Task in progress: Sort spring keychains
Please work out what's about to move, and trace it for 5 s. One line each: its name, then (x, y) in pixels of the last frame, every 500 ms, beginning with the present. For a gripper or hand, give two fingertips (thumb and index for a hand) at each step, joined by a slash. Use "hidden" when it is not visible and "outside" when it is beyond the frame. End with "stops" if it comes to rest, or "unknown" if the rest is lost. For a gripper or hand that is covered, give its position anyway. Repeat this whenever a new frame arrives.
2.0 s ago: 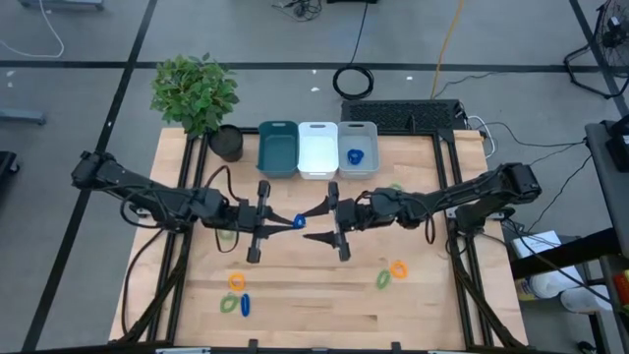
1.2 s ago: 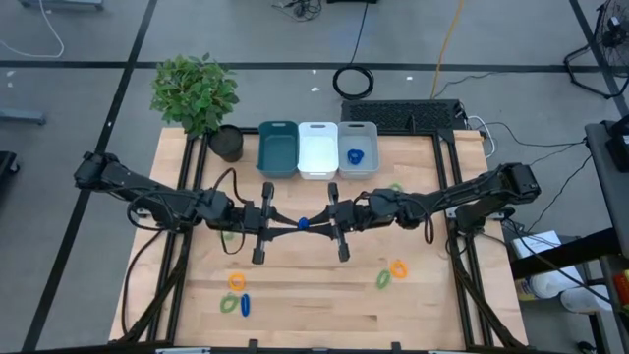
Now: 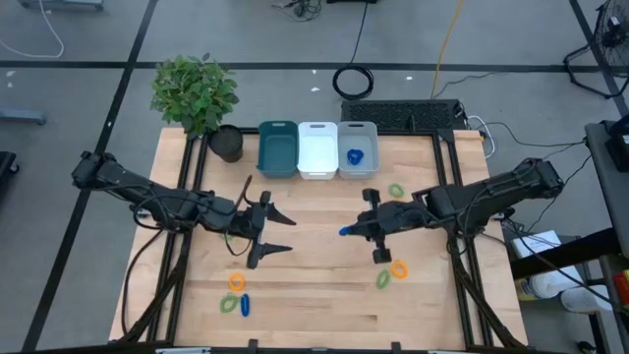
blue spring keychain: (346, 231) (354, 187) (363, 147) hidden hidden (353, 154) (355, 155) hidden hidden (359, 155) (359, 155)
human hand: outside outside outside (405, 352)/(402, 344) (395, 350)/(387, 334) (393, 348)/(384, 333) (392, 348)/(385, 326) (390, 352)/(384, 341) outside outside outside
robot's left gripper: (296, 224)/(293, 249) (296, 224)/(292, 248) (294, 225)/(291, 248) (294, 224)/(291, 248) (294, 224)/(291, 248) (292, 225)/(290, 248) (293, 223)/(290, 246) (293, 222)/(290, 246) (293, 219)/(292, 243) (292, 221)/(290, 244) (286, 231)/(280, 254)
robot's right gripper: (349, 230)/(349, 230) (356, 182)/(356, 182) (366, 148)/(366, 147) (359, 133)/(359, 133) (354, 149)/(354, 148) (355, 154)/(355, 153) (353, 154)/(354, 143) (348, 149)/(350, 133) (327, 166)/(330, 148) (317, 207)/(317, 186) (316, 219)/(316, 197)

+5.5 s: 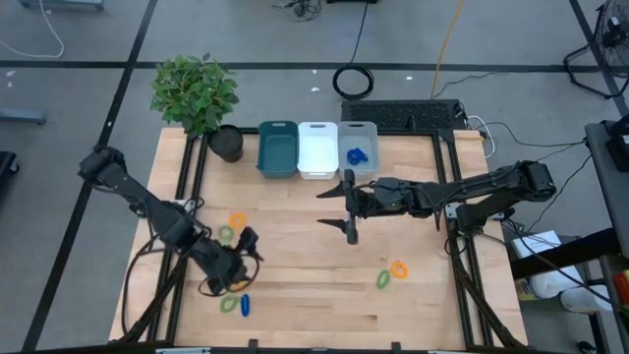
blue spring keychain: (245, 305) (245, 305) (245, 305) hidden hidden hidden hidden hidden (297, 206) (305, 201) (313, 196)
robot's left gripper: (263, 262)/(250, 280) (254, 284)/(236, 297) (254, 305)/(235, 315) (255, 305)/(236, 313) (253, 308)/(250, 310) (278, 308)/(278, 309) (296, 282)/(296, 282) (303, 243)/(303, 244) (301, 203)/(301, 204) (313, 192)/(313, 192) (320, 190)/(320, 190)
robot's right gripper: (316, 219)/(316, 197) (316, 219)/(317, 198) (316, 219)/(317, 198) (317, 225)/(317, 203) (317, 228)/(317, 206) (317, 227)/(317, 205) (318, 227)/(317, 205) (318, 227)/(317, 205) (315, 221)/(315, 198) (314, 207)/(316, 183) (314, 205)/(316, 185)

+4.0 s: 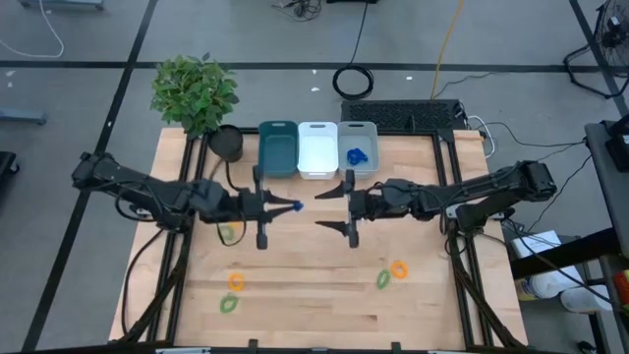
blue spring keychain: (297, 206) (305, 201) (313, 196) (320, 191) (332, 199) (343, 207) (354, 214) (355, 186) (356, 157) (355, 141) (350, 145)
human hand: outside outside outside outside outside outside outside outside outside (406, 344)/(393, 329) (399, 338)/(385, 320)
robot's left gripper: (301, 203)/(301, 204) (313, 192)/(313, 192) (320, 190)/(320, 190) (321, 190)/(321, 190) (318, 187)/(320, 200) (297, 190)/(299, 213) (291, 198)/(292, 219) stops
robot's right gripper: (315, 221)/(315, 198) (314, 207)/(316, 183) (314, 205)/(316, 185) (316, 188)/(316, 187) (317, 192)/(317, 192) (342, 204)/(342, 204) (357, 209)/(357, 209) (358, 178)/(358, 178) (362, 142)/(362, 142) (358, 140)/(358, 140) (353, 145)/(353, 141)

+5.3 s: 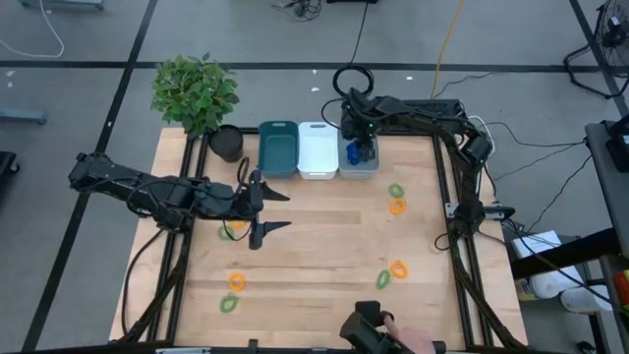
robot's left gripper: (290, 199)/(291, 222) (285, 220)/(281, 243) (280, 225)/(276, 247) (274, 231)/(271, 252) stops
robot's right gripper: (356, 146)/(355, 136) (357, 144)/(358, 133) (346, 182)/(346, 169) (318, 227)/(317, 212) (319, 247)/(318, 234) (334, 234)/(334, 234) (366, 195)/(370, 185) (381, 179)/(390, 171) (384, 183)/(394, 176) (385, 194)/(395, 188) (388, 197)/(395, 192)

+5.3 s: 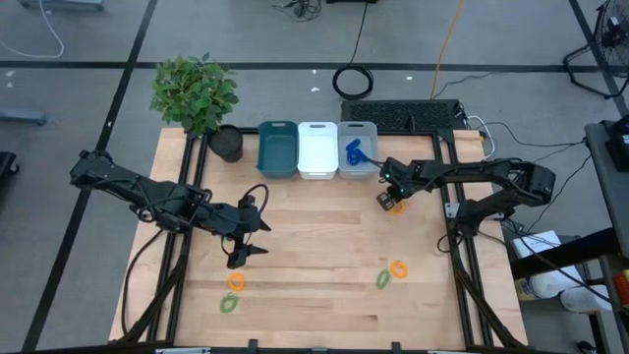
robot's right gripper: (392, 195)/(393, 194) (396, 189)/(396, 189) (370, 194)/(370, 194) (346, 203)/(346, 203) (340, 182)/(340, 182) (327, 160)/(327, 160) (315, 162)/(315, 162) (315, 168)/(315, 167) (315, 168)/(314, 159) (314, 162)/(315, 150) (346, 171)/(348, 160)

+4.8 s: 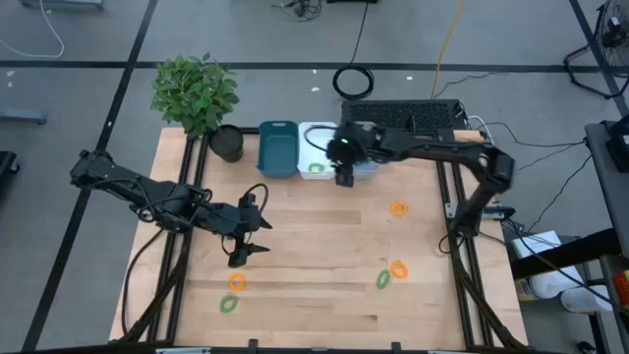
orange spring keychain: (399, 269) (399, 269) (399, 269) (399, 269) hidden hidden hidden hidden (425, 256) stops
robot's right gripper: (328, 165)/(330, 154) (369, 189)/(372, 177) (386, 227)/(389, 215) (391, 252)/(394, 239) (388, 265)/(390, 253) (386, 277)/(387, 265) (385, 278)/(386, 270) (387, 273)/(387, 273) (388, 257)/(388, 257) (379, 229)/(379, 229) (353, 197)/(353, 197)

